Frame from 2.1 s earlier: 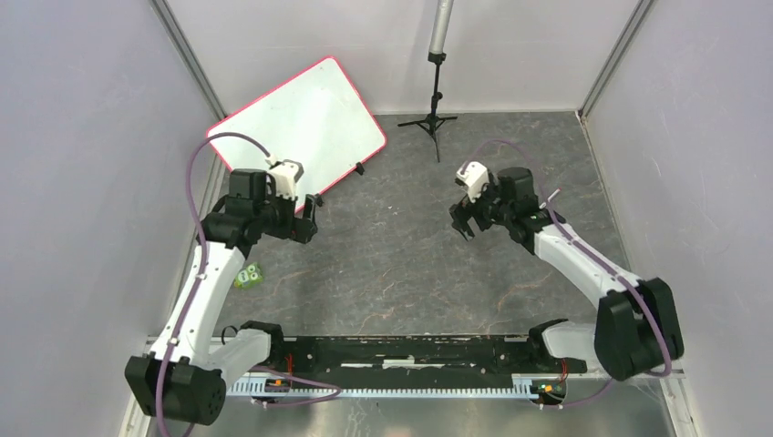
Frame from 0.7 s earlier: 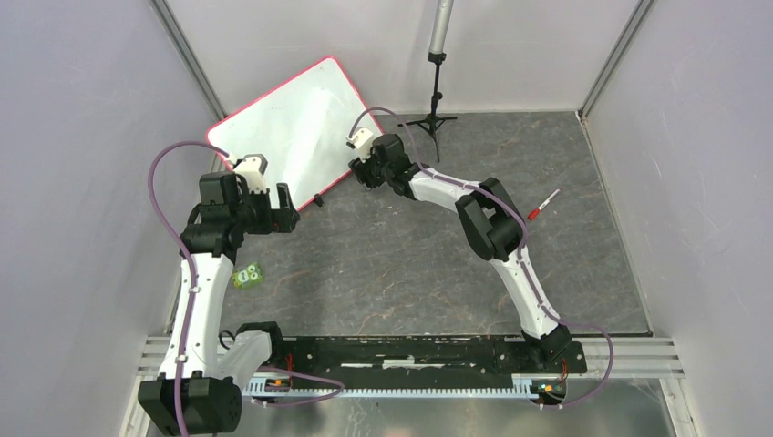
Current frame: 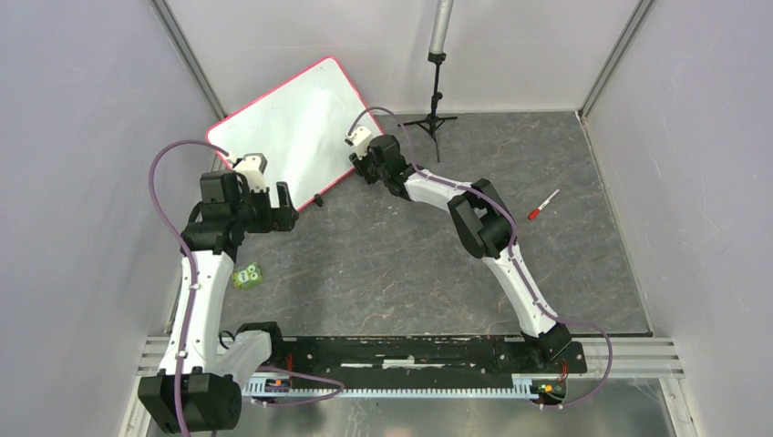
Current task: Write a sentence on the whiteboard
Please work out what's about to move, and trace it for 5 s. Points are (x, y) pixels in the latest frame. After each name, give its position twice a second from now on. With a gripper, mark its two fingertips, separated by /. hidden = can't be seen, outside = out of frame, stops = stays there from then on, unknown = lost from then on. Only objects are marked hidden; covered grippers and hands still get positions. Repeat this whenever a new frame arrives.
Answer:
red-framed whiteboard: (298, 138) (313, 152) (331, 170) (362, 200) (389, 218) (406, 224) (412, 228) stops
robot's left gripper: (264, 214)/(296, 214) (264, 215)/(296, 214) (262, 214)/(295, 214) (267, 216)/(300, 218) (270, 207)/(302, 212) (271, 206)/(303, 211) (274, 203)/(306, 208) (276, 201)/(307, 206) (271, 195)/(303, 199) (266, 193)/(299, 194) (265, 194)/(298, 194)
robot's right gripper: (357, 171)/(362, 166) (363, 170)/(363, 170) (393, 198)/(393, 198) (427, 232)/(427, 232) (453, 251)/(453, 251) (467, 265)/(467, 265) (463, 289)/(485, 275) (482, 236)/(510, 226) (536, 206)/(561, 211) (539, 196)/(557, 201) (544, 204)/(547, 205)

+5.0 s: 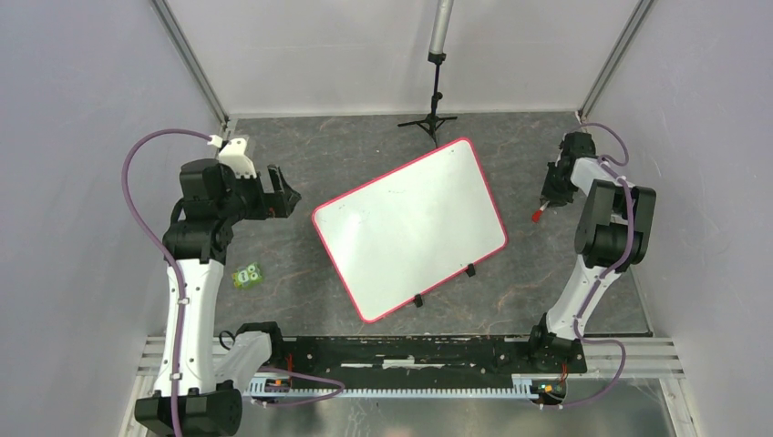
white marker pen: (545, 204) (515, 172) (479, 135) (444, 100) (433, 103) (424, 109) (420, 131) (414, 174) (415, 190) (418, 197) (420, 199)
red marker cap: (536, 216) (511, 191) (473, 160) (437, 130) (427, 132) (417, 137) (406, 158) (390, 191) (391, 203) (393, 208) (393, 209)
robot's left gripper: (265, 194)/(298, 194) (265, 186)/(297, 185) (291, 136)/(320, 143) (377, 127)/(396, 137) (416, 144)/(431, 152) (430, 149)/(431, 150) (409, 173)/(410, 175) (389, 201)/(390, 204) (392, 210)/(392, 212) (392, 216)/(392, 218) (392, 217)/(392, 220)
robot's right gripper: (542, 203)/(548, 205) (533, 183)/(533, 183) (500, 94)/(500, 94) (444, 103)/(444, 103) (430, 106)/(430, 106) (423, 113)/(423, 113) (419, 136)/(440, 117) (416, 171)/(425, 151) (411, 188)/(415, 174) (411, 199)/(411, 195) (412, 200)/(412, 199)

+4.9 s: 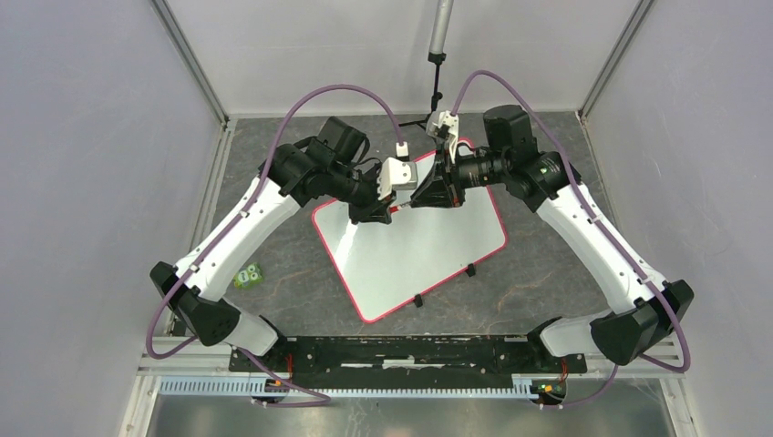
white marker pen: (419, 199) (422, 200) (423, 207) (424, 211) (426, 207) (429, 200) (451, 177) (469, 159) (489, 172) (498, 175) (504, 168)
red marker cap: (393, 209) (396, 210) (397, 214) (397, 216) (393, 214) (386, 212) (332, 179) hidden hidden hidden hidden
robot's left gripper: (392, 217)/(392, 220) (394, 216)/(394, 219) (394, 218)/(394, 221) (394, 222)/(394, 225) (395, 219)/(395, 222) (396, 218)/(396, 221) (342, 201)/(343, 204) (278, 192)/(280, 192) (271, 222)/(273, 223) (260, 225)/(262, 226) (260, 212)/(262, 213)
robot's right gripper: (411, 200)/(412, 199) (415, 201)/(415, 199) (413, 208)/(413, 203) (412, 212)/(413, 205) (413, 209)/(414, 206) (417, 207)/(417, 206) (449, 172)/(449, 172) (468, 155)/(468, 154) (483, 171)/(484, 171) (493, 172)/(493, 172) (500, 164)/(500, 163)

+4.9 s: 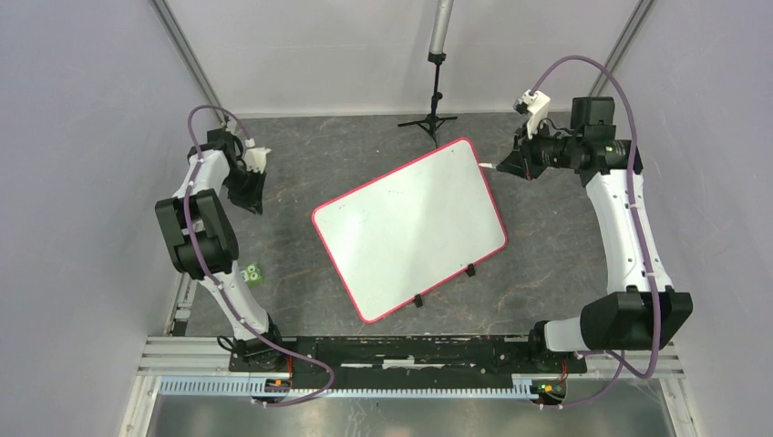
red-framed whiteboard: (412, 228) (412, 228) (412, 228) (412, 228) (412, 228) (412, 228) (412, 228) (419, 233) (426, 238) (431, 241) (434, 244)
white marker pen: (504, 168) (505, 171) (495, 170) (476, 190) (463, 203) (459, 208) (457, 210) (457, 223) (444, 229) (427, 234) (413, 238)
robot's left gripper: (259, 211)/(261, 211) (261, 226)/(265, 227) (257, 223)/(272, 226) (267, 151)/(287, 159) (340, 154)/(353, 162) (368, 163)/(378, 169) (393, 182)/(397, 183) (407, 194)/(407, 194) (420, 206)/(423, 208) (354, 175)/(370, 180) (312, 201)/(331, 202)
robot's right gripper: (499, 164)/(500, 164) (500, 168)/(500, 167) (489, 168)/(489, 167) (467, 189)/(467, 188) (456, 203)/(456, 202) (454, 207)/(454, 206) (452, 208)/(452, 207) (450, 224)/(450, 223) (450, 231)/(450, 230) (434, 232)/(434, 231) (404, 240)/(404, 239)

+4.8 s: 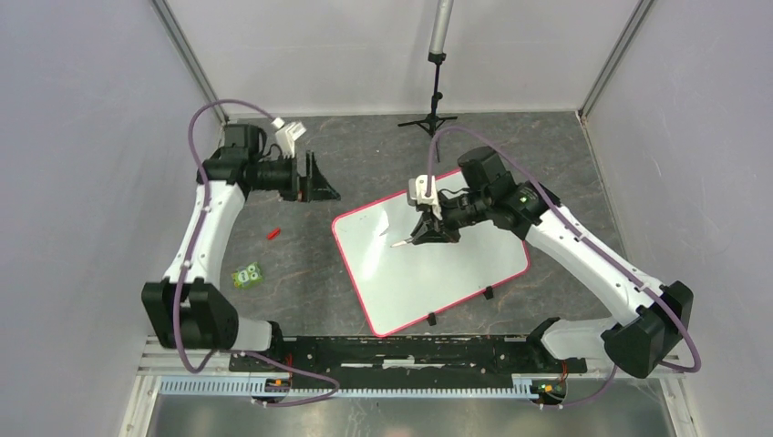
white marker pen: (415, 238) (406, 239) (401, 242) (399, 243) (390, 237) (377, 228) (374, 228) (371, 226) (369, 226) (371, 231) (376, 248)
robot's left gripper: (320, 194)/(339, 195) (320, 200)/(335, 203) (341, 204)/(353, 207) (353, 206)/(362, 209) (359, 210)/(363, 212) stops
robot's right gripper: (412, 238)/(412, 237) (398, 237)/(398, 236) (397, 245)/(397, 244) (396, 244)/(396, 243) (386, 235)/(386, 234) (371, 228)/(371, 227) (368, 229)/(369, 228) (366, 227)/(366, 226) (363, 223)/(364, 222) (366, 232)/(366, 231) (372, 253)/(372, 252)

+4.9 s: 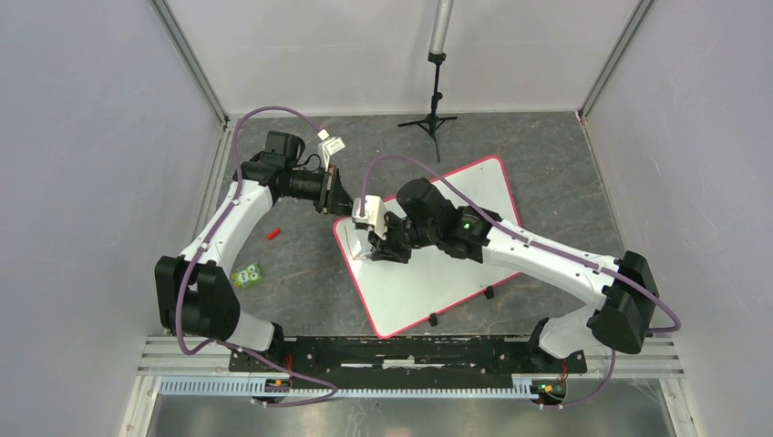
white marker pen: (376, 250) (376, 230) (375, 231) (375, 239) (374, 246) (381, 248) (378, 241) (380, 234) (383, 239) (385, 241) (379, 233)
robot's right gripper: (372, 253)/(372, 252) (370, 228)/(370, 227) (371, 227)/(371, 226) (368, 242)/(369, 240) (372, 246)/(372, 245) (381, 251)/(381, 249) (373, 240)/(374, 238) (376, 235)/(376, 234) (379, 234)/(379, 233) (384, 248)/(384, 247) (375, 229)/(376, 228)

